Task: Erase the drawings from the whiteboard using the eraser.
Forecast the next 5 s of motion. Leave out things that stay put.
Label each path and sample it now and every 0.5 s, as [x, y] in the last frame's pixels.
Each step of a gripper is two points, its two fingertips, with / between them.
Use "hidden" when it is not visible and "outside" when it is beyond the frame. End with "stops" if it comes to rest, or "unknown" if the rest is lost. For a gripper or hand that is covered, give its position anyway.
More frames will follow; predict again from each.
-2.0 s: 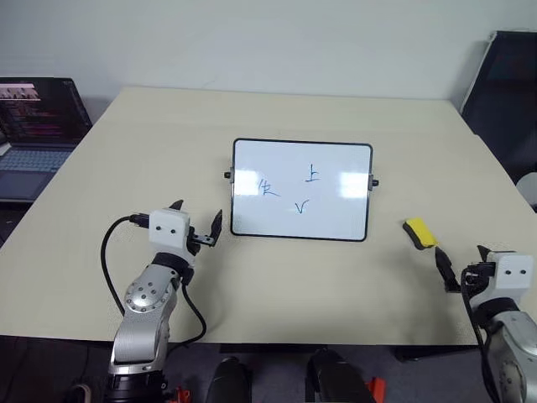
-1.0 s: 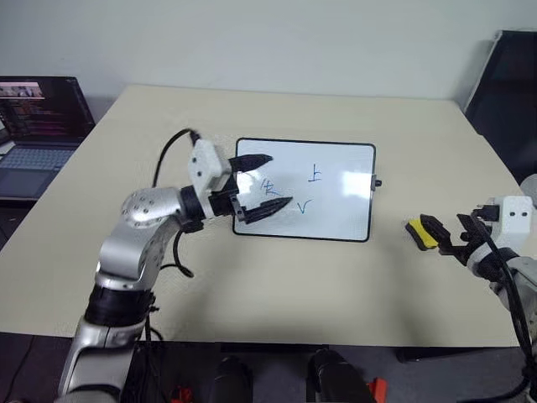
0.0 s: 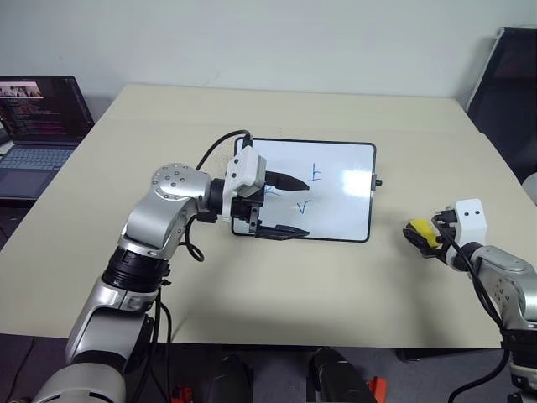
yellow and black eraser: [423, 234] [424, 234] [408, 229] [369, 216] [335, 196] [324, 167] [327, 163] [324, 186] [330, 180] [334, 174] [338, 196]
left gripper: [310, 188]/[310, 233] [303, 192]/[305, 236] [265, 213]/[278, 248] [251, 200]/[271, 231] [256, 189]/[276, 220] [258, 184]/[279, 216] [258, 188]/[278, 219] [258, 189]/[278, 220] [258, 189]/[278, 220] [254, 191]/[274, 222] [236, 197]/[258, 226]
right gripper: [403, 229]/[435, 219] [409, 227]/[430, 222] [390, 221]/[413, 220] [353, 210]/[374, 206] [319, 195]/[337, 186] [311, 168]/[325, 157] [314, 165]/[329, 154] [310, 189]/[324, 176] [317, 184]/[331, 170] [320, 176]/[335, 164] [322, 195]/[339, 185]

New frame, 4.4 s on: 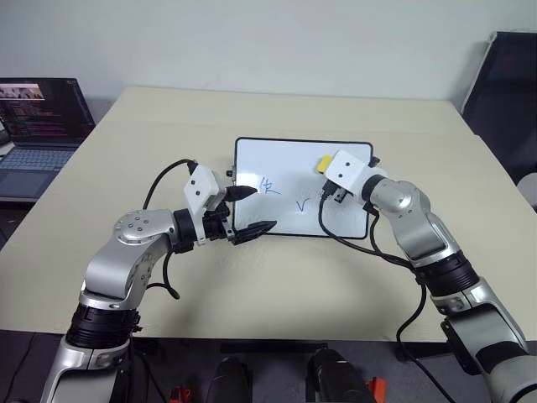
yellow and black eraser: [333, 170] [337, 192] [341, 214] [347, 223] [337, 221] [335, 243] [317, 220] [311, 225] [321, 207] [319, 212] [315, 206]
left gripper: [258, 190]/[277, 222] [240, 195]/[261, 225] [222, 201]/[245, 229] [209, 201]/[233, 226] [217, 203]/[240, 229] [224, 207]/[246, 235] [228, 214]/[247, 244] [228, 222]/[244, 254] [232, 227]/[246, 260] [234, 225]/[248, 258] [212, 205]/[232, 233]
right gripper: [320, 172]/[334, 160] [322, 191]/[338, 181] [324, 210]/[342, 203] [326, 218]/[347, 212] [316, 217]/[337, 210] [314, 239]/[335, 231] [298, 218]/[317, 208] [297, 228]/[310, 214] [308, 212]/[321, 197] [306, 217]/[317, 202] [297, 208]/[314, 194]

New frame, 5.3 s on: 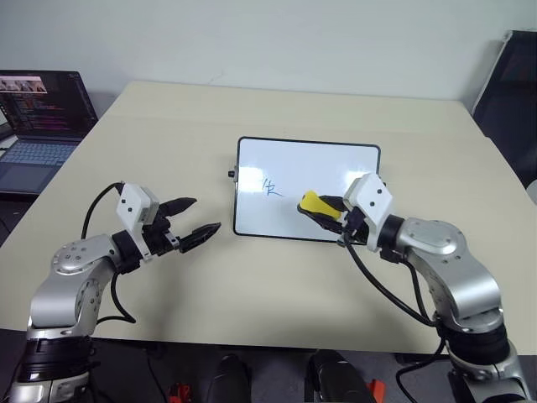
yellow and black eraser: [319, 207] [321, 216] [320, 224] [305, 212] [282, 193] [274, 196] [279, 192] [286, 195] [302, 202] [323, 205] [374, 209]
left gripper: [197, 200]/[222, 223] [204, 197]/[228, 222] [209, 199]/[232, 227] [213, 206]/[234, 235] [216, 205]/[236, 234] [216, 206]/[236, 234] [216, 208]/[236, 237] [216, 210]/[236, 239] [219, 212]/[238, 241] [226, 212]/[242, 242] [256, 200]/[270, 234]
right gripper: [297, 207]/[317, 196] [300, 218]/[319, 205] [299, 227]/[318, 213] [286, 215]/[304, 201] [267, 198]/[280, 183] [261, 204]/[270, 186] [266, 200]/[274, 181] [273, 203]/[281, 185] [288, 210]/[296, 191] [308, 212]/[319, 195] [357, 208]/[375, 200]

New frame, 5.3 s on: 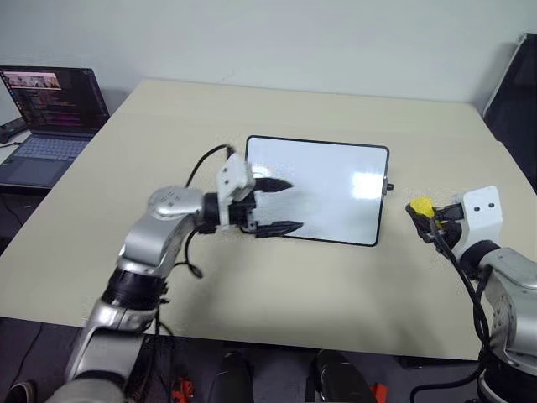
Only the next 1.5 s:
yellow and black eraser: [425, 214] [430, 227] [434, 226] [442, 225]
left gripper: [293, 185]/[304, 224] [344, 201]/[346, 243] [352, 204]/[353, 245] [318, 201]/[326, 238]
right gripper: [407, 207]/[430, 207] [414, 220]/[436, 217] [419, 216]/[441, 213] [423, 211]/[457, 210]

